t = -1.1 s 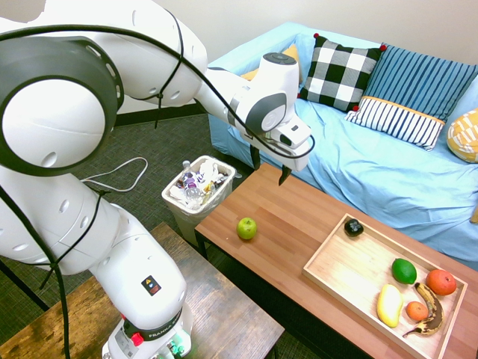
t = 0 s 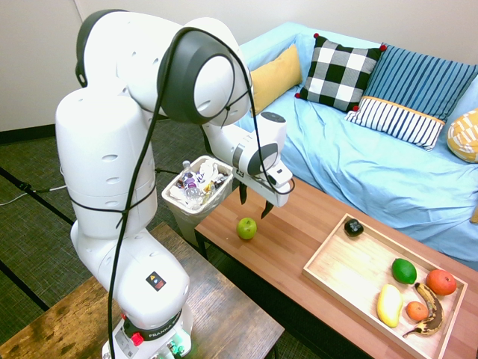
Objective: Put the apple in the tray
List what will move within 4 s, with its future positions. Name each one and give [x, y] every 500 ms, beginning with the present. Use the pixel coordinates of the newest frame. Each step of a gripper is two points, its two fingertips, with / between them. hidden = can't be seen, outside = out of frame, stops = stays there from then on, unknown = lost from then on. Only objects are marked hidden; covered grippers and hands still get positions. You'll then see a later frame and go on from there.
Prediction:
green apple: [246, 228] [246, 228] [246, 228] [270, 216] [294, 204] [352, 239] [369, 269] stops
gripper: [263, 214]/[246, 201] [257, 228]/[241, 216] [255, 236]/[239, 223] [256, 232]/[244, 222] [306, 214]/[294, 201] [356, 251]/[345, 233] [371, 279]/[362, 261] [368, 278]/[359, 260] [369, 276]/[357, 255]

